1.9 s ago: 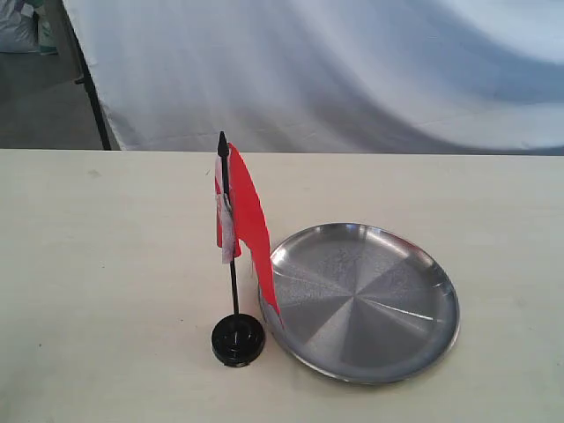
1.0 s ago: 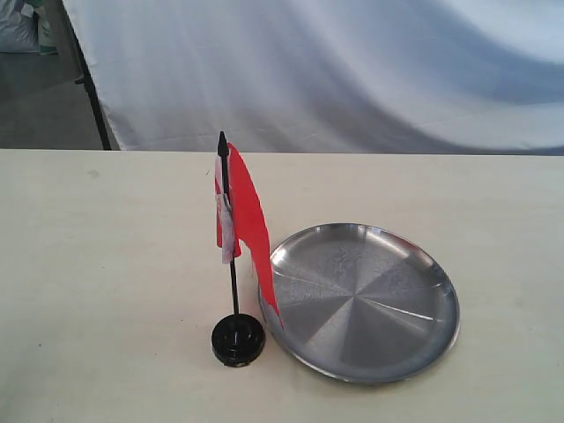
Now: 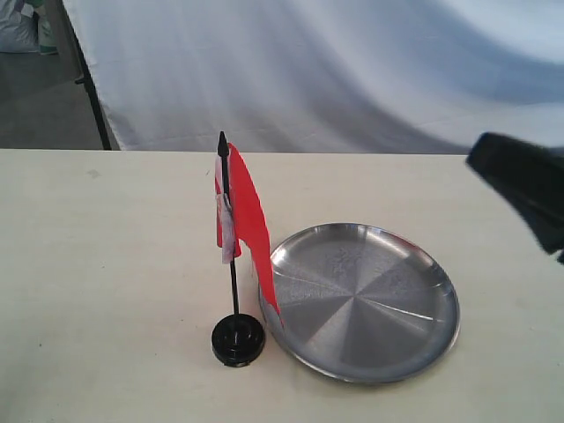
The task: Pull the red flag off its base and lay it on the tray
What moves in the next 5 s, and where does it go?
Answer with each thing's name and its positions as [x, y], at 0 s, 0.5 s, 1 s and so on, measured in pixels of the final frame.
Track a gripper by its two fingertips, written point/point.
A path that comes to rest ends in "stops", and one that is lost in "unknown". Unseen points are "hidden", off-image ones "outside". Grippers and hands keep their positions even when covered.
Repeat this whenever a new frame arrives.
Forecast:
red flag on black pole: [244, 226] [244, 226] [240, 224] [236, 224] [241, 215] [262, 208] [291, 207] [320, 205] [312, 242] [305, 271] [307, 271]
robot's right gripper: [467, 151]/[467, 151] [342, 315]/[342, 315] [244, 342]/[258, 324] [226, 288]/[251, 266] [223, 288]/[250, 268] [224, 276]/[227, 274] [249, 217]/[252, 216] [300, 254]/[303, 254] [304, 298]/[314, 298] [291, 297]/[323, 297] [253, 189]/[254, 189]

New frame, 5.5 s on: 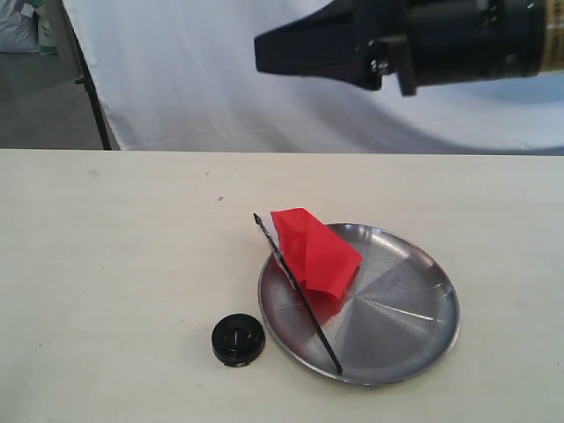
robot's right gripper: [254, 50]/[254, 50] outside outside [522, 169]/[522, 169] [498, 249]/[498, 249] [518, 246]/[518, 246] outside outside outside outside outside

